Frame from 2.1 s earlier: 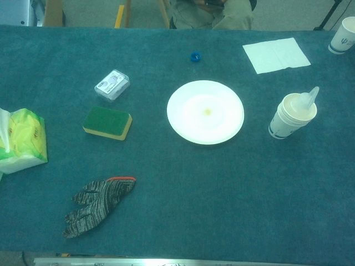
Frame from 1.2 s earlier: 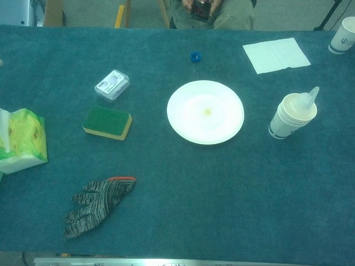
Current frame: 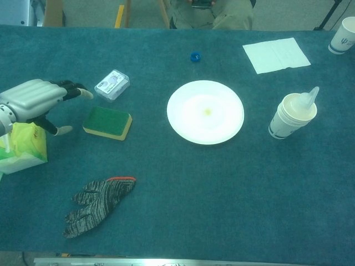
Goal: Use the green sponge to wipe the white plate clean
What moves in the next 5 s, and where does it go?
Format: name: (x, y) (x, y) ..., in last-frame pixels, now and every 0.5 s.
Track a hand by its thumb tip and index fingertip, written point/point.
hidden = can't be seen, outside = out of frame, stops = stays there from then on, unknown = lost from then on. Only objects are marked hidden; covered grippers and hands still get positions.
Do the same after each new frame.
green and yellow sponge: (108, 123) (108, 123) (108, 124) (114, 121) (131, 112) (156, 114) (173, 119) stops
left robot hand: (71, 129)/(92, 97) (82, 132)/(102, 103) (89, 133)/(106, 107) (96, 129)/(113, 106) (112, 119)/(130, 96) (137, 120)/(155, 98) (155, 124)/(171, 103) (156, 120)/(173, 93) (149, 118)/(168, 82) (125, 108)/(143, 65) (95, 99)/(110, 49)

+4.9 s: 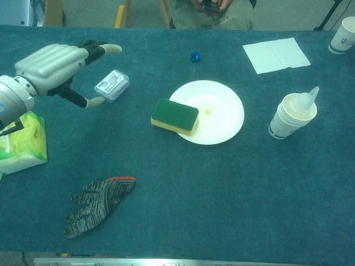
green and yellow sponge: (175, 116) (175, 116) (175, 116) (175, 116) (175, 116) (175, 116) (175, 116) (175, 116) (175, 116) (176, 116) (182, 114)
left robot hand: (104, 99)/(120, 50) (61, 98)/(71, 44) (35, 100)/(40, 42) (27, 100)/(29, 42) (27, 100)/(29, 41) (29, 99)/(31, 40) (29, 101)/(31, 40) (27, 102)/(30, 41) stops
right robot hand: outside (331, 49)/(327, 13) (294, 51)/(289, 12) (245, 61)/(239, 22) (211, 78)/(203, 41) (182, 98)/(171, 60) (169, 113)/(157, 75) (169, 123)/(157, 85) (172, 127)/(160, 93) (174, 130)/(163, 97) (180, 126)/(169, 97)

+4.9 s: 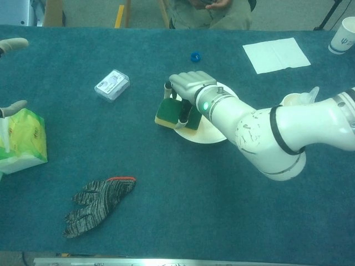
green and yellow sponge: (179, 115) (194, 109) (211, 112) (204, 116) (189, 110) (190, 104) (181, 108) (170, 108) (177, 109) (194, 110) (192, 112)
white plate: (204, 111) (204, 111) (204, 111) (203, 111) (200, 110) (200, 111) (198, 112) stops
left robot hand: (26, 103)/(28, 43) (25, 103)/(27, 43) (27, 104)/(29, 45) (27, 104)/(29, 46) (26, 105)/(28, 47) (25, 105)/(27, 46) (22, 104)/(24, 46) (21, 105)/(23, 46) (23, 105)/(26, 47) (30, 107)/(33, 49) (31, 107)/(34, 50)
right robot hand: (176, 127)/(166, 98) (194, 120)/(181, 92) (211, 124)/(197, 96) (204, 128)/(190, 100) (189, 122)/(176, 93) (189, 115)/(178, 86) (180, 120)/(169, 91) (169, 120)/(159, 91) (175, 120)/(166, 91) (192, 121)/(182, 92) (192, 123)/(180, 94)

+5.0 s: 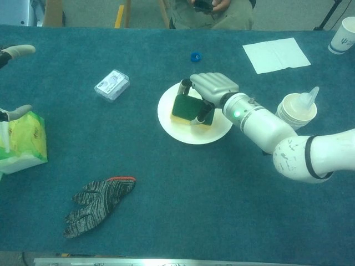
green and yellow sponge: (192, 112) (169, 108) (177, 109) (186, 106) (174, 108) (152, 110) (139, 119) stops
left robot hand: (31, 107)/(34, 50) (26, 107)/(29, 49) (27, 107)/(30, 49) (30, 107)/(34, 49) (31, 107)/(35, 48) (28, 106)/(31, 47) (26, 105)/(29, 46) (22, 103)/(24, 42) (16, 99)/(18, 38) outside outside
right robot hand: (192, 123)/(180, 94) (168, 119)/(158, 90) (176, 121)/(166, 92) (185, 118)/(175, 88) (175, 120)/(160, 89) (153, 122)/(139, 90) (143, 123)/(124, 74) (165, 105)/(143, 49) (215, 76)/(196, 13) outside outside

